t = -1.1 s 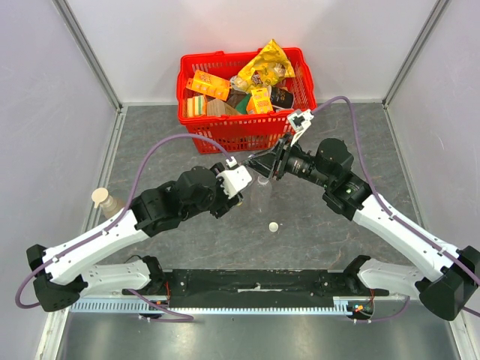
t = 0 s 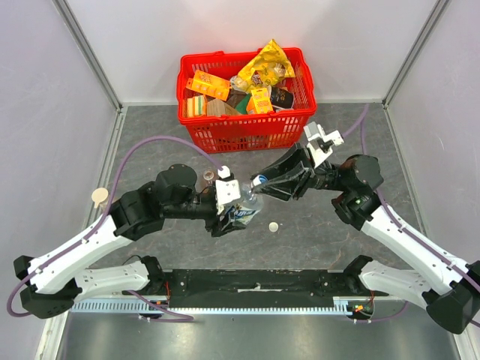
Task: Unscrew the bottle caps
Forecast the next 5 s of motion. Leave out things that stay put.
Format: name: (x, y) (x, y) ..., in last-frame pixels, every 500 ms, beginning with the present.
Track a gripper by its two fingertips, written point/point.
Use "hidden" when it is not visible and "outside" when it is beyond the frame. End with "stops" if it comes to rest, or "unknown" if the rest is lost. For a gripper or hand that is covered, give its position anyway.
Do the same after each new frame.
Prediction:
clear water bottle with blue-green label: (245, 206) (249, 226) (250, 227) (250, 220) (244, 198) (238, 183) (237, 182) (238, 191) (243, 213) (246, 227) (245, 224)
blue and white bottle cap: (259, 181) (268, 202) (271, 205) (268, 199) (257, 176) (250, 161) (248, 159) (250, 167) (257, 188) (265, 197) (267, 178)
robot's left gripper: (243, 205)/(246, 226) (252, 227)/(247, 249) (253, 229)/(248, 251) (248, 222)/(247, 244) (236, 195)/(243, 215) (225, 183)/(237, 200) (224, 182)/(236, 199) (228, 190)/(238, 208) (243, 213)/(245, 235) (247, 230)/(243, 252) (244, 225)/(242, 247)
robot's right gripper: (252, 186)/(251, 177) (262, 209)/(257, 198) (265, 213)/(258, 197) (269, 211)/(263, 173) (259, 168)/(270, 148) (250, 160)/(262, 149) (248, 158)/(250, 156) (248, 166)/(250, 162) (255, 194)/(252, 186) (267, 206)/(264, 196) (259, 175)/(260, 167)

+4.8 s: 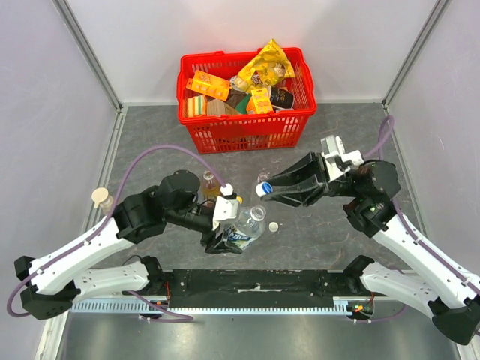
clear water bottle with blue-green label: (245, 229) (244, 212) (237, 214) (233, 215) (235, 215) (237, 214) (240, 216) (233, 222) (231, 224) stops
blue and white bottle cap: (264, 189) (273, 153) hidden hidden hidden hidden (287, 205) stops
robot's left gripper: (246, 229)/(243, 251) (241, 213)/(247, 232) (236, 209)/(246, 224) (234, 213)/(244, 227) (236, 215)/(246, 228) (236, 213)/(247, 226) (233, 213)/(248, 230) (232, 212)/(247, 229) (226, 203)/(243, 222) (220, 188)/(239, 207) (212, 182)/(236, 195)
robot's right gripper: (262, 192)/(261, 183) (269, 154)/(274, 149) (286, 169)/(291, 168) (285, 191)/(290, 190) (284, 203)/(290, 202) (281, 205)/(295, 205) (276, 204)/(298, 203) (276, 202)/(298, 201) (276, 200)/(298, 199) (276, 199)/(298, 197) (277, 188)/(299, 186)

